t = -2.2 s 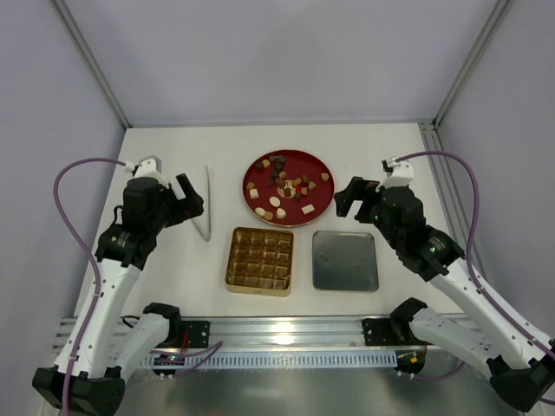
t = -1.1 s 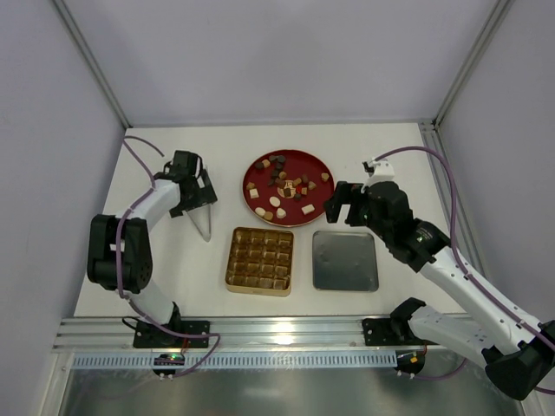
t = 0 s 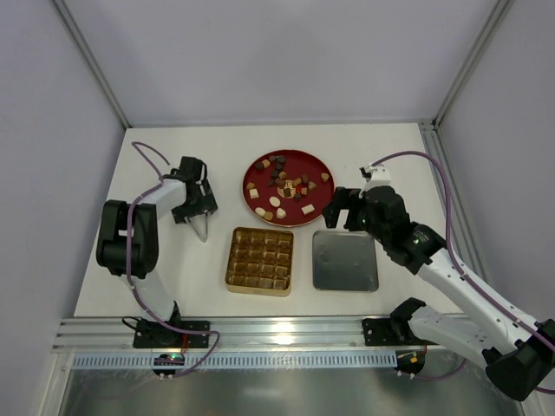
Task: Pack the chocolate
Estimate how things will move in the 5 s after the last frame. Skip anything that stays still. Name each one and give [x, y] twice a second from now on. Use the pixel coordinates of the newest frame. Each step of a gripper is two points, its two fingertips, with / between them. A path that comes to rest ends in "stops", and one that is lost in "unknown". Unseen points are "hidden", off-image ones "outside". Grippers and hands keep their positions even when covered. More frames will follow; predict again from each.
metal tongs: [198, 206] [198, 206] [198, 205] [195, 200] [191, 188] [195, 182] [216, 176] [249, 180] [265, 191] [266, 197] [268, 199]
robot's left gripper: [187, 222]/[210, 213] [188, 219]/[209, 213] [192, 218]/[209, 213] [190, 213]/[204, 209] [184, 208]/[198, 203] [183, 200]/[198, 195] [205, 182]/[221, 179] [237, 188]/[253, 187] [254, 199]/[270, 199] [256, 207]/[271, 208] [258, 212]/[273, 212]
robot's right gripper: [323, 210]/[353, 210] [323, 212]/[353, 212] [323, 212]/[353, 212] [323, 212]/[352, 212] [322, 211]/[352, 211] [322, 211]/[352, 211] [324, 212]/[354, 212] [327, 212]/[357, 213] [329, 211]/[359, 212] [330, 216]/[360, 217] [331, 217]/[361, 218]

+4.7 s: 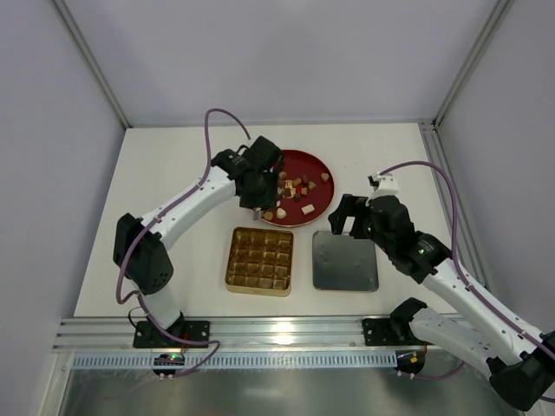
metal tongs: [267, 198] [268, 200] [269, 201] [269, 203] [269, 203] [269, 203] [270, 201] [270, 197] [267, 196] [256, 200] [242, 216]
white oval chocolate: [275, 201] hidden hidden hidden hidden hidden hidden hidden hidden [263, 190] [252, 204]
robot's left gripper: [257, 208]/[272, 209] [259, 213]/[273, 213] [260, 214]/[273, 214] [262, 215]/[273, 215] [263, 216]/[273, 216] [263, 213]/[274, 214] [264, 213]/[274, 214] [266, 209]/[274, 209] [263, 207]/[271, 207] [252, 204]/[261, 204] [228, 223]/[237, 223]

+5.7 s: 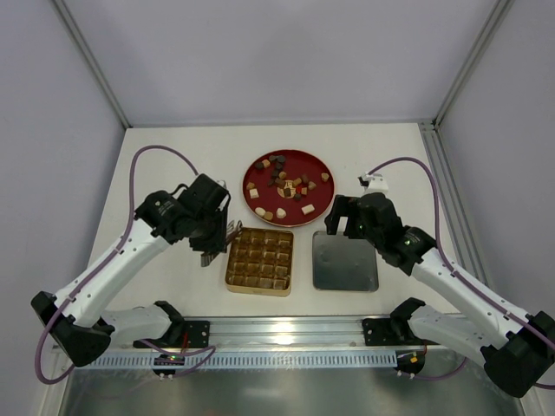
metal tongs: [221, 244] [225, 242] [225, 242] [225, 242] [233, 225] [241, 205] [248, 189] [250, 189] [251, 191] stops
white oval chocolate: [233, 229] [237, 227] [238, 231] [241, 238] stops
robot's left gripper: [216, 250]/[225, 250] [219, 248]/[228, 248] [219, 249]/[229, 249] [219, 249]/[230, 249] [224, 235]/[235, 235] [236, 208]/[248, 208] [242, 202]/[253, 202] [243, 202]/[254, 202] [244, 204]/[255, 204] stops

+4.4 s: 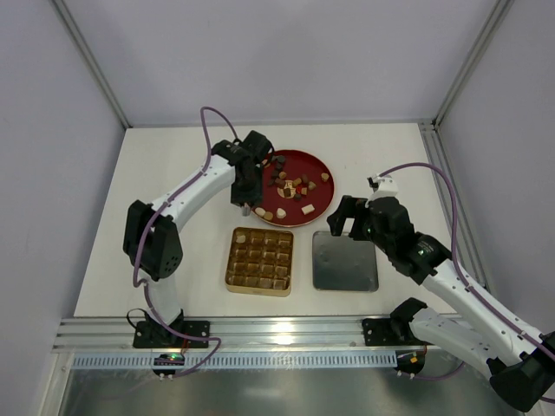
metal tongs: [251, 194] [252, 195] [252, 195] [251, 192] [249, 190] [246, 202] [240, 223] [238, 241] [241, 243] stops
white square chocolate: hidden hidden hidden hidden hidden [255, 198] [253, 210] [250, 228] [253, 229] [254, 233] [255, 240]
robot's left gripper: [244, 206]/[255, 206] [246, 207]/[255, 207] [248, 208]/[256, 208] [248, 205]/[256, 205] [245, 203]/[253, 203] [242, 206]/[251, 206] [236, 230]/[245, 231] [231, 250]/[240, 251] [235, 249]/[244, 250] stops

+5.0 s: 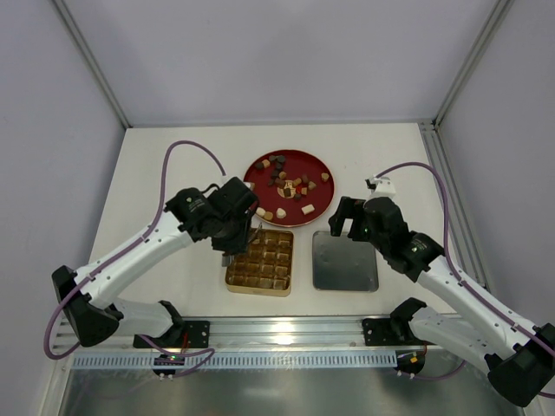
metal tongs: [242, 244] [246, 218] [257, 196] [270, 186] [276, 187] [279, 191] [280, 192] [281, 192] [281, 191] stops
robot's left gripper: [235, 250]/[246, 251] [241, 228]/[253, 229] [245, 203]/[256, 204] [265, 200]/[275, 201] [273, 200]/[283, 200] [275, 202]/[285, 202] [275, 203]/[285, 203] [276, 202]/[286, 202] [276, 202]/[286, 202] stops
robot's right gripper: [331, 220]/[360, 222] [330, 220]/[360, 222] [332, 222]/[362, 223] [335, 223]/[366, 224] [337, 223]/[368, 225] [339, 223]/[370, 224] stops

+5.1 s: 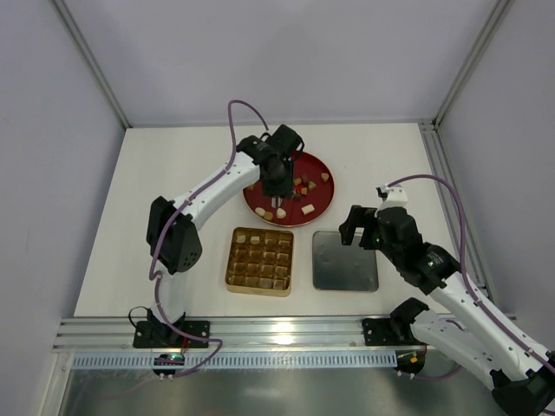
metal tongs: [282, 187] [282, 190] [283, 192] [281, 192] [278, 190] [276, 189] [267, 193] [258, 215] [256, 235] [257, 243] [257, 243]
dark brown chocolate: hidden hidden hidden hidden hidden hidden hidden [267, 211] [268, 223] [269, 231] [269, 232]
robot's left gripper: [278, 198]/[288, 198] [277, 201]/[287, 201] [278, 202]/[287, 202] [276, 204]/[284, 204] [273, 205]/[280, 206] [270, 202]/[277, 203] [262, 200]/[269, 201] [256, 221]/[264, 223] [251, 242]/[259, 243] [251, 248]/[259, 250] [250, 248]/[258, 249]

